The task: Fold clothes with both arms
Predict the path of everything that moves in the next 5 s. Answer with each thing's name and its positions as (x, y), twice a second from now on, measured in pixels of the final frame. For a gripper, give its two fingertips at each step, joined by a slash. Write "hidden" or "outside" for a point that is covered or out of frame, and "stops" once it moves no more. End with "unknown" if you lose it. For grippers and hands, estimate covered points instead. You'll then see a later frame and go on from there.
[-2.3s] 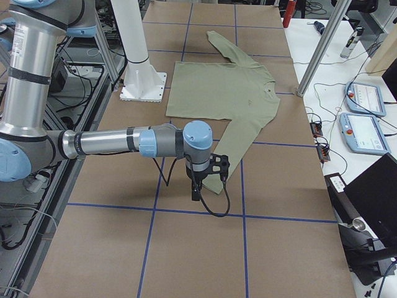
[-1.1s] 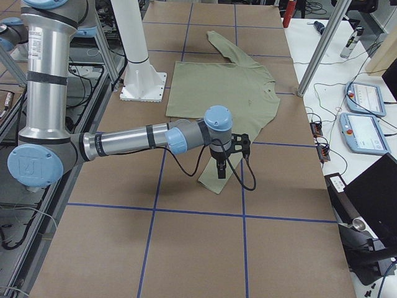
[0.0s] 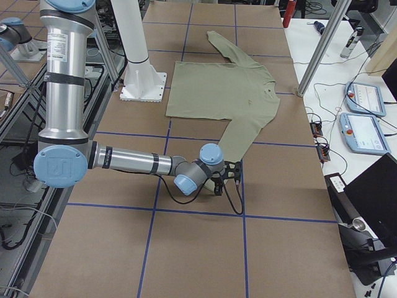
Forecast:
olive green long-sleeve shirt: (227, 99) (227, 99) (227, 99) (227, 99) (227, 97) (227, 95) (226, 92) (226, 90) (225, 88) stops
robot's right gripper: (222, 176)/(221, 192) (220, 180)/(219, 195) (220, 183)/(219, 194) (221, 186)/(221, 186) (223, 177)/(223, 177) (230, 137)/(230, 138) (240, 93)/(240, 93) (255, 65)/(255, 65) (249, 62)/(249, 62) (243, 62)/(243, 62) (245, 58)/(245, 59)

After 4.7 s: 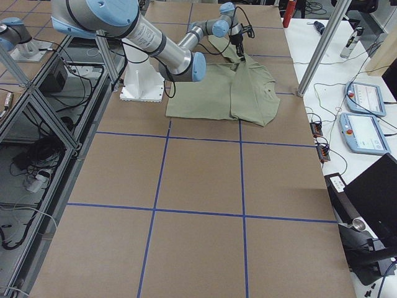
robot's left gripper: outside outside outside outside (230, 11)/(227, 15) (220, 23)/(219, 26) (216, 27)/(215, 30) (214, 30)/(213, 32) stops
robot's right gripper: (244, 60)/(244, 61) (246, 54)/(246, 58) (254, 51)/(254, 59) (268, 68)/(269, 77) (269, 92)/(272, 104) (264, 104)/(267, 117) (263, 106)/(266, 119) stops

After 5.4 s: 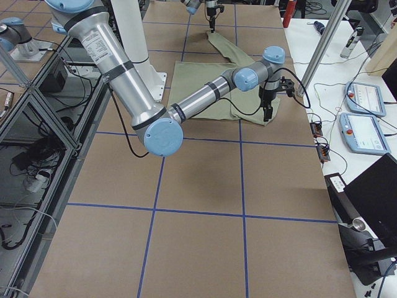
robot's left gripper: (213, 32)/(212, 34) (213, 33)/(212, 33) (212, 33)/(212, 33) (217, 31)/(217, 31) (234, 34)/(234, 34) (247, 54)/(247, 55) (240, 81)/(240, 81) (235, 96)/(236, 96) (235, 98)/(238, 101) (235, 85)/(236, 91) (224, 66)/(224, 71)
robot's right gripper: (262, 108)/(265, 121) (262, 108)/(265, 121) (262, 108)/(265, 121) (262, 108)/(265, 121) (263, 109)/(266, 122) (266, 120)/(270, 134) (265, 130)/(269, 146) (263, 133)/(268, 149) (263, 133)/(268, 148) (259, 128)/(263, 143) (231, 110)/(231, 124)

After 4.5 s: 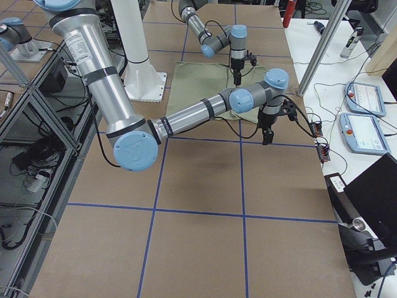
robot's left gripper: (235, 87)/(237, 92) (225, 68)/(225, 72) (211, 54)/(210, 57) (194, 54)/(194, 57) (182, 59)/(184, 62) (178, 62)/(180, 65) (177, 63)/(178, 67) stops
robot's right gripper: (260, 129)/(264, 144) (234, 111)/(233, 125) (204, 102)/(200, 116) (185, 104)/(178, 117) stops

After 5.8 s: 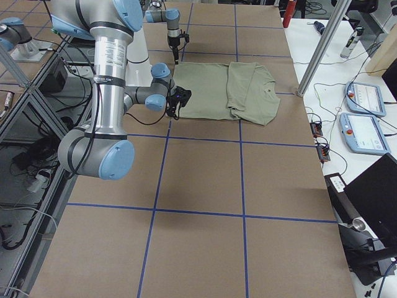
robot's left gripper: (176, 63)/(177, 65) (176, 62)/(177, 65) (176, 63)/(177, 66) (176, 64)/(177, 66) (177, 64)/(177, 64) (179, 59)/(180, 60) (183, 57)/(183, 57) stops
robot's right gripper: (183, 104)/(176, 117) (183, 104)/(176, 117) (183, 104)/(176, 117) (183, 104)/(176, 117) (183, 104)/(176, 117) (182, 108)/(172, 119) (177, 106)/(168, 116) (175, 107)/(166, 116) (173, 108)/(165, 117) (172, 110)/(165, 117) (171, 111)/(167, 115)

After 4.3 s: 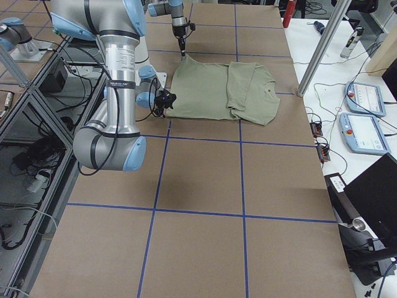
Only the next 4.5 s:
olive green long-sleeve shirt: (223, 91) (224, 91) (224, 90) (222, 89) (219, 86) (225, 89) (231, 93) stops
robot's left gripper: (183, 57)/(183, 57) (183, 57)/(183, 57) (183, 57)/(183, 57) (178, 49)/(178, 49) (174, 32)/(174, 32) (204, 43)/(204, 43) (233, 42)/(233, 42) (246, 55)/(246, 55) (246, 62)/(246, 63) (246, 63)/(246, 64)
robot's right gripper: (172, 109)/(165, 117) (171, 110)/(166, 117) (170, 112)/(170, 113) (166, 100)/(166, 100) (166, 79)/(166, 79) (192, 80)/(192, 81) (226, 87)/(226, 87) (250, 96)/(250, 97) (259, 108)/(259, 109) (259, 113)/(259, 113)

